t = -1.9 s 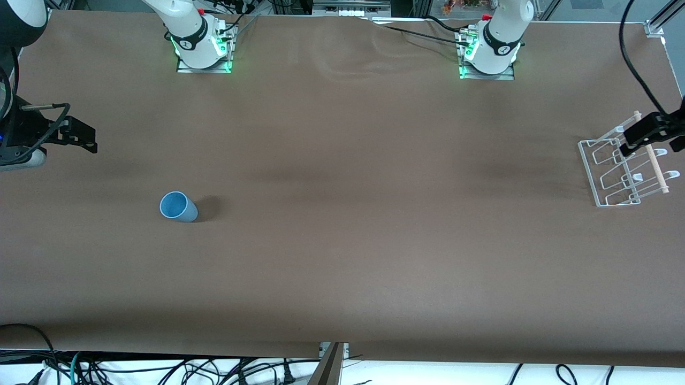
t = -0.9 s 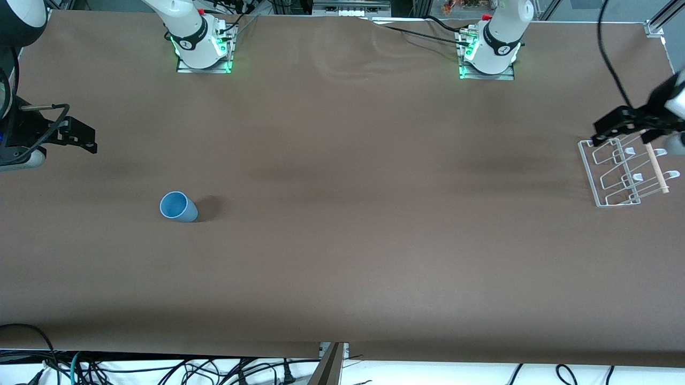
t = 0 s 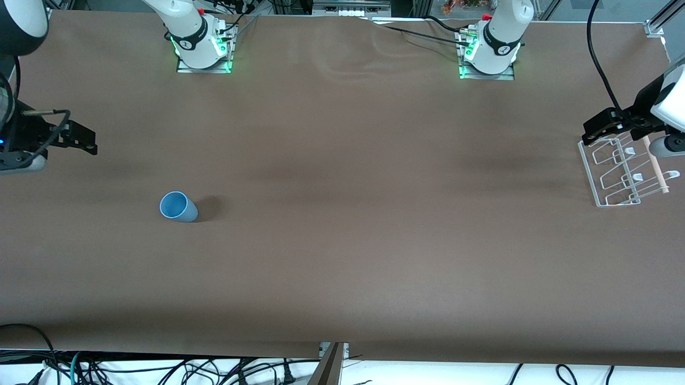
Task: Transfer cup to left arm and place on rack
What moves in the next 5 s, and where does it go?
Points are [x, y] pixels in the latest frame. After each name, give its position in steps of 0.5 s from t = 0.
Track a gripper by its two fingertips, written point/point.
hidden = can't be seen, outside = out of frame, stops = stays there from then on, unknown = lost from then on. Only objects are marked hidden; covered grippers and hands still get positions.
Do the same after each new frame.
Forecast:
blue plastic cup: [179, 206] [179, 206] [179, 206] [179, 206] [179, 206] [179, 206] [190, 212] [235, 216] [301, 201] [345, 184] [364, 172]
robot's left gripper: [585, 141]/[630, 136] [583, 143]/[627, 138] [583, 143]/[627, 138] [578, 145]/[621, 141] [573, 145]/[616, 141] [562, 152]/[604, 150] [558, 146]/[600, 144] [545, 143]/[588, 143] [514, 161]/[557, 165] [489, 161]/[531, 174] [419, 161]/[452, 186]
robot's right gripper: [48, 155]/[93, 151] [81, 190]/[121, 186] [114, 209]/[148, 205] [137, 207]/[167, 205] [144, 206]/[172, 203] [164, 205]/[168, 205] [173, 212]/[175, 212] [222, 215]/[223, 216] [291, 198]/[292, 198] [335, 181]/[336, 182] [353, 169]/[355, 169]

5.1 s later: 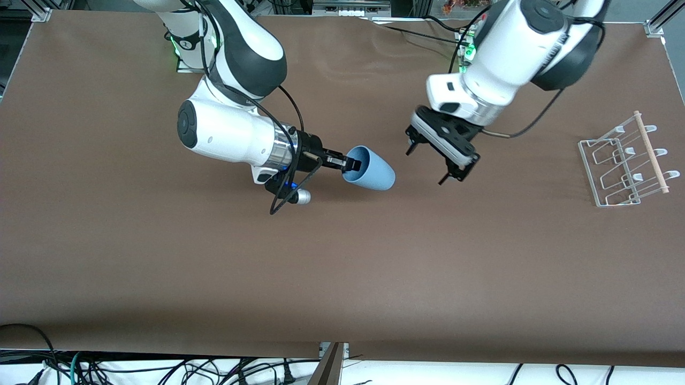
blue plastic cup: [368, 169] [372, 165] [376, 162] [378, 160] [379, 159] [393, 165] [460, 167] [552, 164] [633, 150] [645, 129] [642, 122]
robot's left gripper: [410, 155]/[440, 181] [395, 145]/[420, 174] [385, 158]/[407, 186] [378, 158]/[399, 187] [377, 161]/[393, 183] [385, 163]/[402, 184] [449, 165]/[470, 184] [543, 151]/[568, 165] [630, 127]/[660, 134] [655, 101]/[684, 109] [647, 90]/[673, 99]
robot's right gripper: [356, 166]/[358, 166] [361, 162]/[362, 162] [364, 160]/[365, 160] [365, 156]/[366, 157] [367, 155]/[369, 155] [367, 151]/[375, 154] [277, 154]/[298, 164] [206, 183]/[237, 192] [109, 201]/[145, 203] [50, 175]/[97, 177] [52, 146]/[97, 145]

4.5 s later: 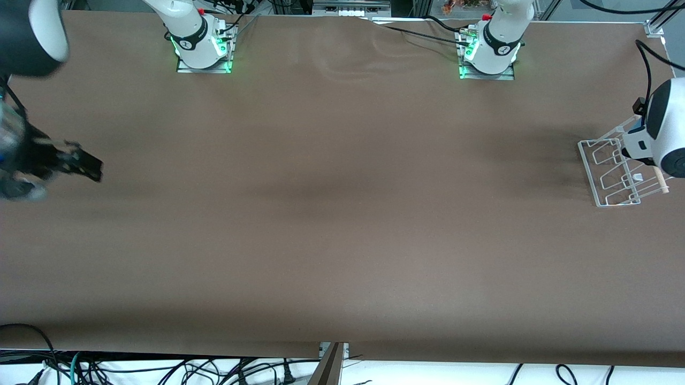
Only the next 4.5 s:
blue plastic cup: [645, 129] [642, 122] [639, 115] [636, 115] [629, 123] [604, 139] stops
robot's left gripper: [655, 102]/[684, 109] [647, 90]/[674, 99] [640, 94]/[664, 104] [637, 96]/[661, 106] [637, 102]/[666, 115] [655, 114]/outside [623, 137]/[674, 146] [573, 151]/[623, 158] [553, 137]/[599, 142] [560, 128]/[605, 130]
robot's right gripper: [51, 176]/[98, 178] [52, 146]/[97, 146] stops

